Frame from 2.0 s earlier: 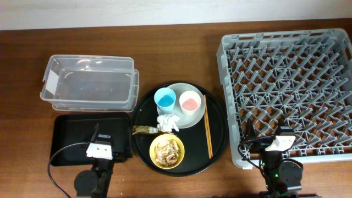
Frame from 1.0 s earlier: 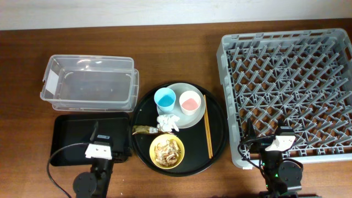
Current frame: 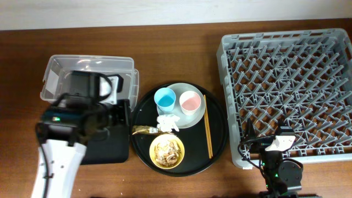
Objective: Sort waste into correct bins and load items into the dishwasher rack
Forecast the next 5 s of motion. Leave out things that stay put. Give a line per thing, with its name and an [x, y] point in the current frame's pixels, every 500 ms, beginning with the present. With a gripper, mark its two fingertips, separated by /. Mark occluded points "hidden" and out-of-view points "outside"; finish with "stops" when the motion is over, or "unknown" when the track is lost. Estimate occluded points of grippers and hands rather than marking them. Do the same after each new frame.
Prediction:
gold foil wrapper: [150, 130] [150, 130] [150, 130] [151, 130] [145, 125] [128, 111] [97, 86] [90, 88] stops
robot's left gripper: [130, 111]/[130, 111] [139, 137]/[152, 127] [141, 136]/[152, 125] [144, 139]/[154, 128] [148, 130]/[148, 130] [109, 90]/[109, 90] [86, 73]/[96, 67] [114, 95]/[133, 88] [156, 122]/[177, 125] [158, 123]/[177, 125] [166, 126]/[167, 126]

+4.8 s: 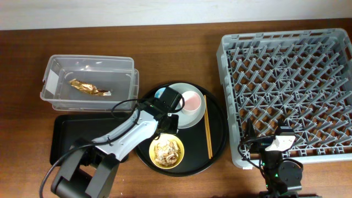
yellow bowl: [167, 151] [167, 151] [167, 151] [167, 151] [167, 151] [167, 151] [167, 151] [167, 151] [164, 147] [155, 138] [153, 137]
food scraps: [167, 152] [167, 152] [167, 152] [167, 152] [167, 152] [167, 152] [167, 152] [167, 152] [164, 148] [156, 139] [154, 139]
robot's left gripper: [162, 125]/[172, 126] [159, 117]/[160, 117] [109, 73]/[109, 73] [93, 83]/[111, 76] [142, 140]/[152, 140] [146, 152]/[152, 152] [148, 151]/[151, 150] [149, 149]/[151, 149] [151, 148]/[151, 148] [133, 137]/[140, 137] [168, 131]/[173, 131]

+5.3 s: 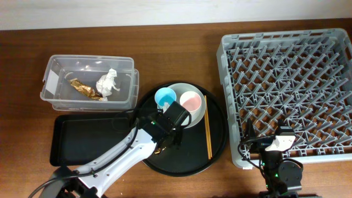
yellow bowl: [153, 137] [153, 137] [150, 132] [122, 124] [96, 122] [84, 117] [98, 119] [141, 127] [154, 140] stops
food scraps: [154, 139] hidden hidden [122, 132] [95, 141] [86, 142] stops
robot's left gripper: [168, 136]/[173, 137] [168, 140]/[173, 141] [167, 137]/[167, 137] [114, 119]/[114, 119] [94, 117]/[94, 117] [79, 114]/[79, 114] [77, 112]/[77, 112] [146, 122]/[146, 122] [166, 143]/[166, 143] [159, 113]/[173, 114] [151, 103]/[164, 102]

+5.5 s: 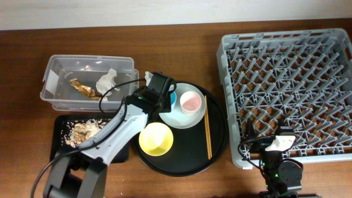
blue cup: [165, 99] [159, 81] [183, 99] [201, 106] [206, 94] [212, 83] [244, 60] [241, 72] [238, 75] [239, 75] hidden
pink cup: [190, 102] [190, 102] hidden hidden hidden [190, 102] [190, 102] [190, 102] [186, 91] [180, 78] [189, 79]
robot's left gripper: [155, 100]/[163, 99] [151, 85]/[151, 85] [166, 85]/[166, 85] [191, 99]/[191, 99] [190, 99]/[190, 99] [152, 83]/[167, 86] [140, 93]/[159, 93] [141, 93]/[161, 93] [167, 94]/[184, 95] [179, 99]/[179, 99] [184, 76]/[184, 76]
robot's right gripper: [250, 119]/[278, 120] [250, 116]/[279, 115] [222, 135]/[234, 107] [210, 140]/[205, 113] [201, 124]/[201, 106] [213, 95]/[222, 87] [250, 65]/[265, 66] [236, 76]/[259, 77] [245, 74]/[274, 75] [248, 86]/[278, 86] [216, 104]/[220, 81]

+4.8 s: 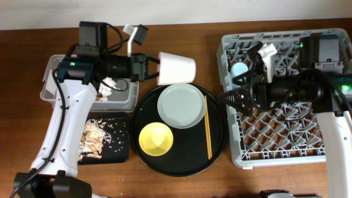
pink cup: [176, 69] [202, 88] [198, 83] [238, 89] [249, 96] [248, 98] [246, 101] stops
robot's left gripper: [174, 69]/[174, 69] [202, 86]/[202, 86] [197, 87]/[197, 87] [166, 76]/[177, 80] [159, 79]/[173, 82] [159, 79]/[173, 82] [159, 79]/[173, 82] [59, 81]/[83, 68] [55, 83]/[80, 69] stops
robot's right gripper: [221, 97]/[235, 82] [205, 103]/[206, 88] [201, 94]/[203, 80] [242, 87]/[257, 83] [243, 96]/[258, 95] [242, 97]/[261, 95] [237, 95]/[264, 93] [153, 146]/[169, 123] [138, 159]/[151, 140] [141, 151]/[150, 140] [145, 152]/[148, 149]

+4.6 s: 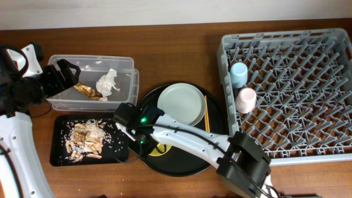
yellow bowl: [156, 139] [161, 138] [207, 108] [257, 68] [272, 60] [276, 73] stops
pale grey plate: [181, 106] [181, 106] [180, 106] [180, 106] [180, 106] [180, 106] [180, 106] [180, 106] [180, 107] [181, 103] [183, 94]
robot's right gripper: [139, 155]/[148, 145] [148, 151]/[148, 151] [183, 120]/[183, 120] [278, 56]/[278, 56] [273, 58]/[273, 58] [302, 68]/[298, 84] [207, 108]/[228, 102] [165, 121]/[168, 118] [165, 122]/[165, 122] [163, 122]/[163, 122] [232, 82]/[232, 82]

